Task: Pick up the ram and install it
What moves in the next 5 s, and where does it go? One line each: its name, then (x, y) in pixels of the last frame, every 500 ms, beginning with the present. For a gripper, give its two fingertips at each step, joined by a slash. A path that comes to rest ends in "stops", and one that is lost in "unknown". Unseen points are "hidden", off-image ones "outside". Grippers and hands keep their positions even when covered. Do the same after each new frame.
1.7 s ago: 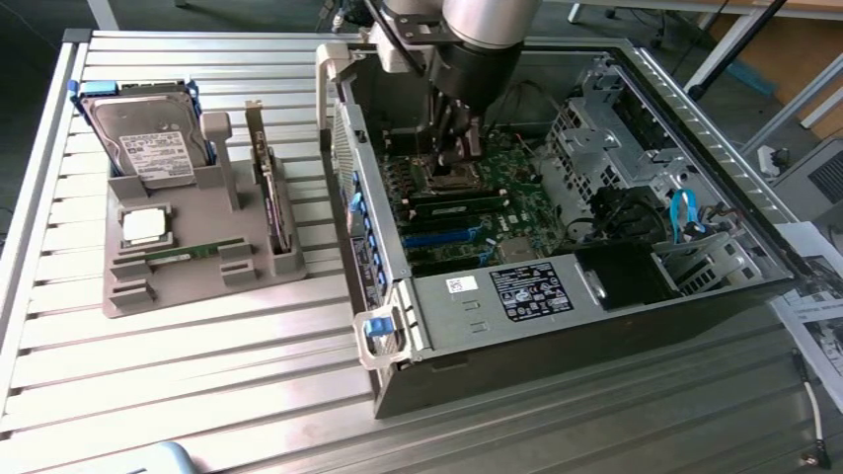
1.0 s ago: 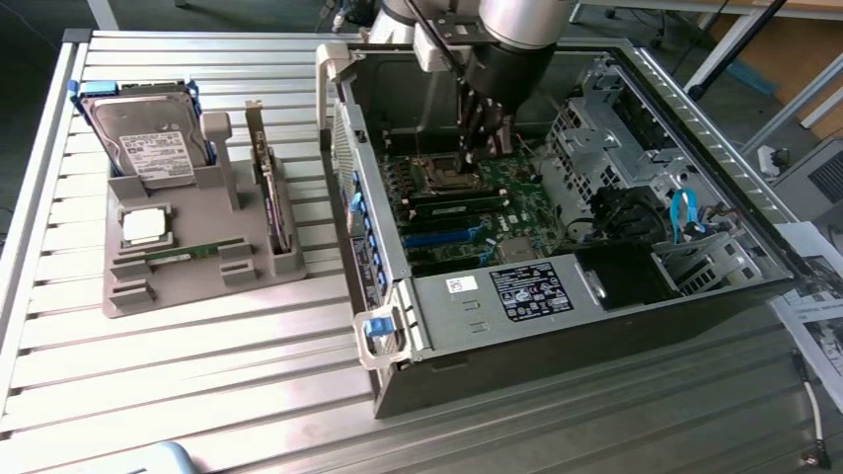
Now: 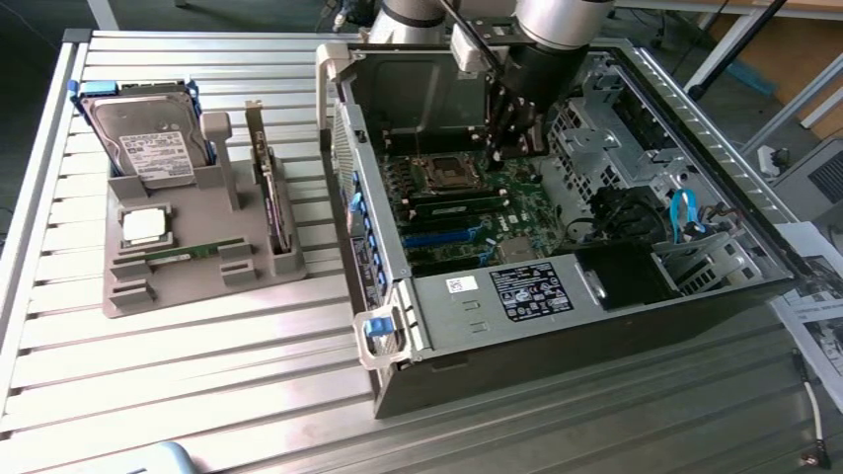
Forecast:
robot gripper: (491, 169)/(497, 169) (492, 168)/(498, 168) (495, 162)/(501, 162) (501, 153)/(506, 153) stops

